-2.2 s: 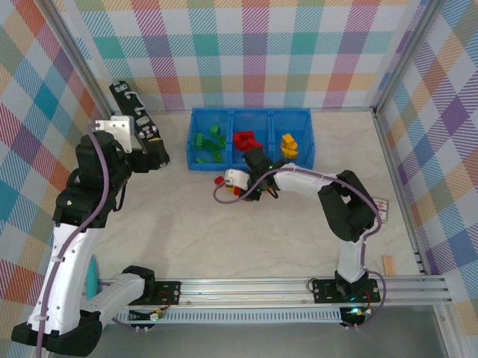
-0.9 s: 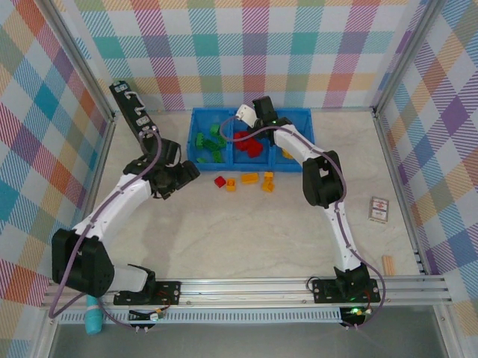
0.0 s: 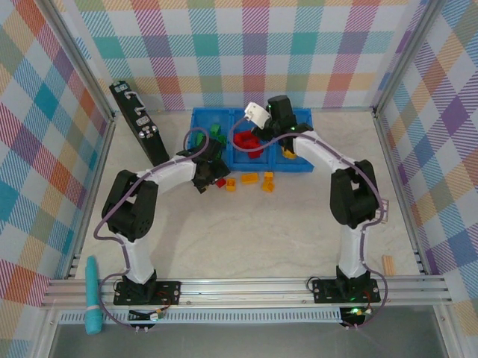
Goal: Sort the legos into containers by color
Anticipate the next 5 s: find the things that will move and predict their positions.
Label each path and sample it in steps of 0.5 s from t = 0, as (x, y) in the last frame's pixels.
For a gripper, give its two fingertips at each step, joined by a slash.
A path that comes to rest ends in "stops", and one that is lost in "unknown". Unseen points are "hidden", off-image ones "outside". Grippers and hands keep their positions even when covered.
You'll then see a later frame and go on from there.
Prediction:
small red lego brick: (220, 182) (220, 182) (216, 191) (211, 205) hidden hidden hidden hidden (243, 155) stops
robot's left gripper: (207, 185)/(223, 174) (212, 186)/(226, 176) (213, 188)/(220, 183) (205, 192)/(212, 189) (231, 123)/(238, 120) (245, 110)/(251, 107) (249, 117)/(257, 112) (248, 114)/(260, 108) (234, 84)/(248, 79) (229, 92)/(244, 86) (212, 98)/(227, 92)
robot's right gripper: (256, 128)/(264, 115) (267, 140)/(276, 126) (270, 140)/(279, 127) (280, 142)/(291, 129) (283, 159)/(299, 151) (273, 177)/(287, 179) (270, 184)/(283, 189) (268, 187)/(281, 192) (263, 185)/(276, 191) (259, 183)/(272, 189) (260, 185)/(272, 189)

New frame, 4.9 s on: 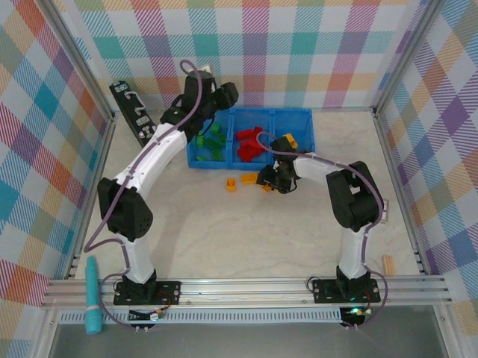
yellow lego brick: (266, 186) (270, 187) hidden hidden hidden hidden hidden (282, 133) (282, 133) (282, 133) hidden
robot's left gripper: (216, 94)/(231, 89) (165, 122)/(182, 116) (154, 160)/(173, 157) (192, 190)/(209, 193) (205, 192)/(223, 195) (215, 190)/(233, 193) (222, 184)/(239, 187) (227, 185)/(234, 186) (240, 159)/(247, 160) (267, 123)/(274, 124) (275, 126)/(283, 126)
robot's right gripper: (260, 185)/(272, 189) (266, 188)/(273, 189) (279, 172)/(287, 171) (289, 137)/(297, 135) (282, 127)/(290, 126) (279, 130)/(293, 126) (283, 125)/(299, 121) (289, 130)/(305, 127) (290, 173)/(308, 173) (291, 194)/(308, 196) (292, 199)/(308, 202)

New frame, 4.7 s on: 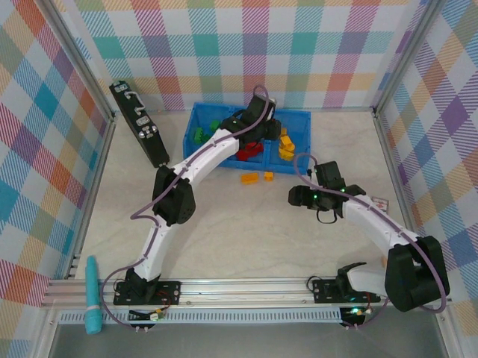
yellow lego brick: hidden hidden (297, 156) (285, 159) hidden hidden hidden (281, 157) stops
robot's left gripper: (269, 128)/(277, 128) (278, 127)/(285, 128) (282, 131)/(291, 131) (283, 120)/(298, 120) (229, 86)/(247, 86) (188, 98)/(208, 96) (183, 101)/(202, 99) (204, 144)/(223, 148) (223, 178)/(237, 192) (236, 174)/(247, 191) (242, 171)/(252, 187)
robot's right gripper: (292, 198)/(308, 200) (291, 199)/(307, 202) (291, 200)/(307, 203) (284, 196)/(300, 198) (267, 185)/(283, 186) (261, 176)/(277, 177) (268, 177)/(275, 177) (281, 171)/(289, 170) (289, 139)/(297, 139) (278, 138)/(288, 136) (278, 138)/(290, 136)

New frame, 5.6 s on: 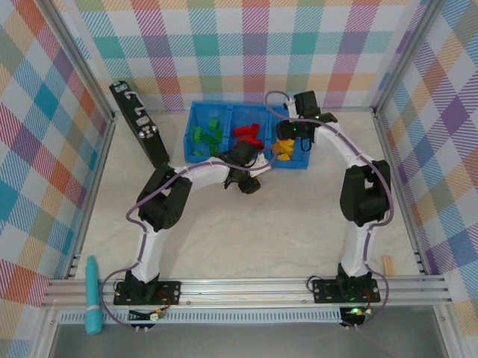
robot's left gripper: (249, 176)/(255, 187) (250, 182)/(254, 187) (249, 195)/(254, 201) (277, 147)/(282, 153) (285, 131)/(291, 136) (287, 126)/(293, 130) (283, 122)/(297, 130) (195, 103)/(226, 112) (143, 181)/(170, 180) (147, 179)/(172, 176) (150, 175)/(175, 173)
robot's right gripper: (282, 132)/(296, 129) (290, 137)/(304, 134) (305, 144)/(320, 142) (311, 150)/(327, 148) (315, 159)/(332, 160) (316, 171)/(334, 173) (319, 174)/(338, 176) (317, 169)/(344, 172) (312, 166)/(338, 167) (311, 175)/(337, 173) (308, 176)/(334, 172)

